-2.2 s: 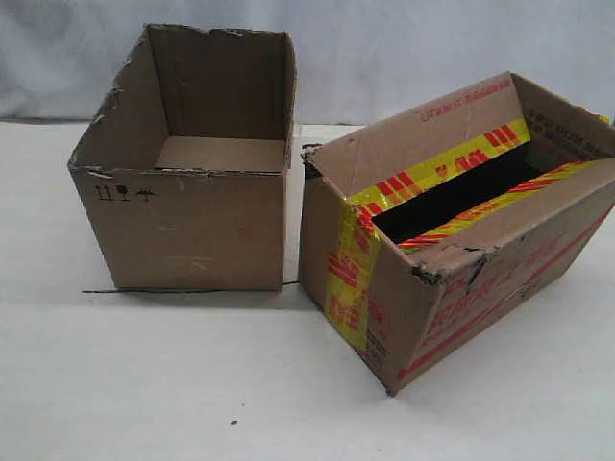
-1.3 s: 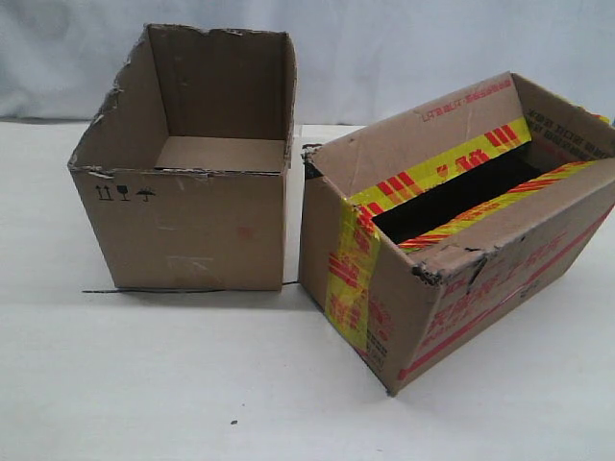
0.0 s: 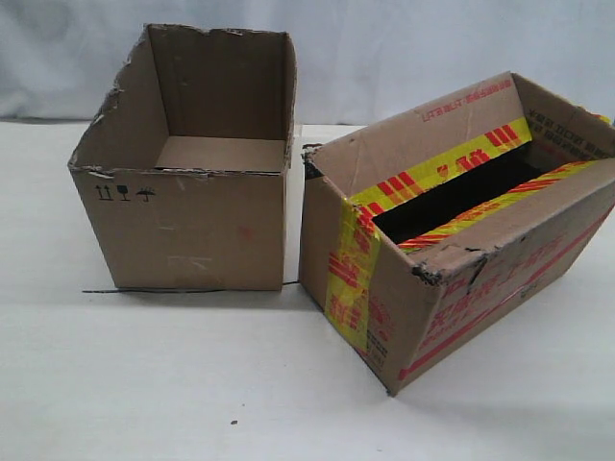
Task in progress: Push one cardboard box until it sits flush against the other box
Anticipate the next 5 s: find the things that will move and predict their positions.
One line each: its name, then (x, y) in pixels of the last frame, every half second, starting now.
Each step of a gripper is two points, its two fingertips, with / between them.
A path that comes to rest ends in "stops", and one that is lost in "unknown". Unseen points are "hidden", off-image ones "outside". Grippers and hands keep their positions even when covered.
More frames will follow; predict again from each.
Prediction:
cardboard box with yellow tape: (449, 224) (449, 224) (446, 222) (434, 215) (417, 209) (408, 204) (408, 204) (408, 204) (412, 202) (408, 192) (397, 176)
robot's right gripper: outside outside outside (606, 229)/(606, 229) (586, 195)/(586, 195) (508, 162)/(508, 162) (593, 117)/(593, 117) (574, 281)/(574, 281) (487, 323)/(487, 323) (513, 280)/(513, 280) (474, 244)/(474, 244)

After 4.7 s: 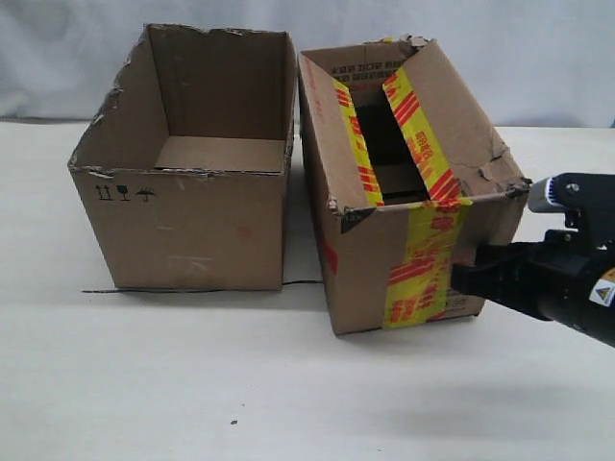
cardboard box with yellow tape: (405, 185) (392, 169) (392, 169) (387, 166) (382, 163) (367, 146) stops
robot's right gripper: (497, 261)/(497, 261) (472, 250)/(472, 250) (596, 214)/(596, 214) (541, 238)/(541, 238) (483, 218)/(483, 218) (455, 199)/(455, 199) (463, 191)/(463, 191) outside outside outside outside

